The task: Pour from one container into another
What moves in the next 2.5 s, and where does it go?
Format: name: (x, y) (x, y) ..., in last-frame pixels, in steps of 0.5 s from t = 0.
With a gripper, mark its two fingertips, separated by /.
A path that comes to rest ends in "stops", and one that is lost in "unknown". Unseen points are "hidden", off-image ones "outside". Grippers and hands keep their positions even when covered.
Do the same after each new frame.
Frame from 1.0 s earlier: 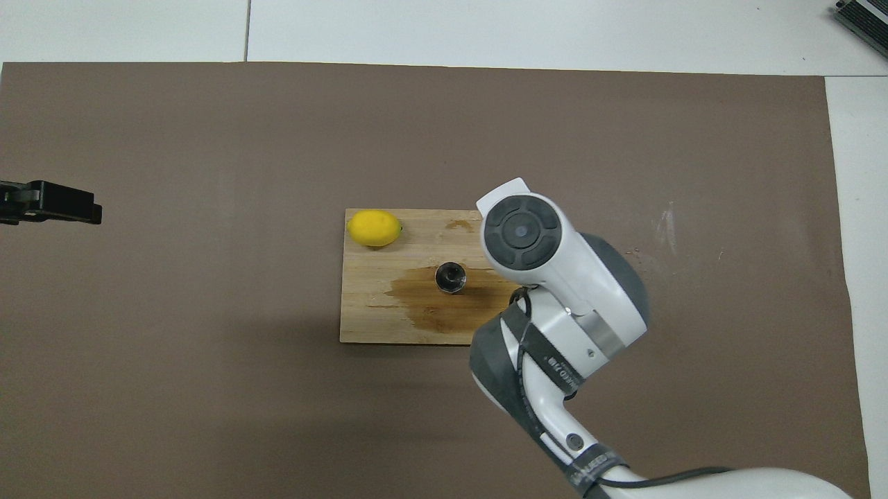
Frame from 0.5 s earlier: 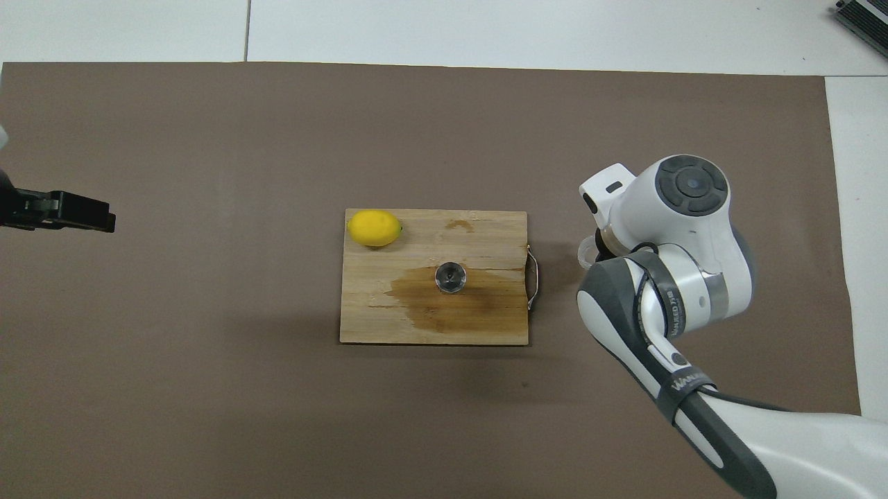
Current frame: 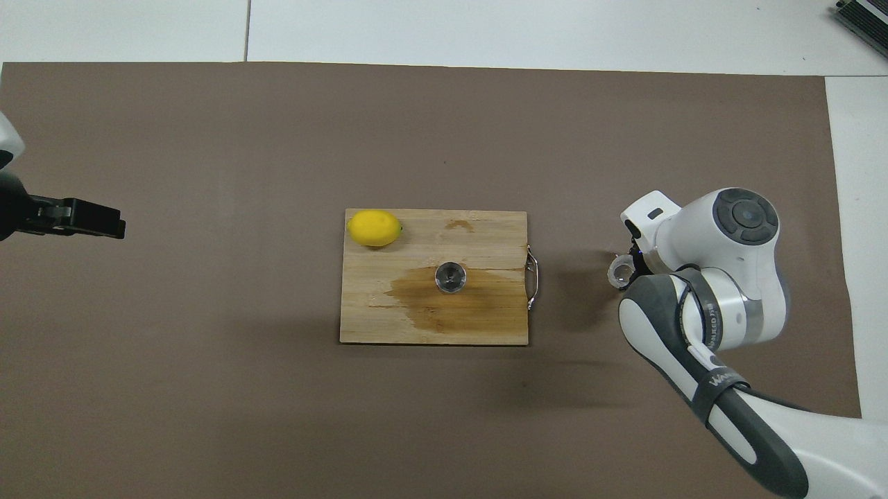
robot's right gripper: (627, 263)/(624, 289) (639, 249)/(634, 296) (669, 210)/(655, 263) (690, 169)/(651, 220) (719, 165)/(652, 182) (768, 211)/(691, 207)

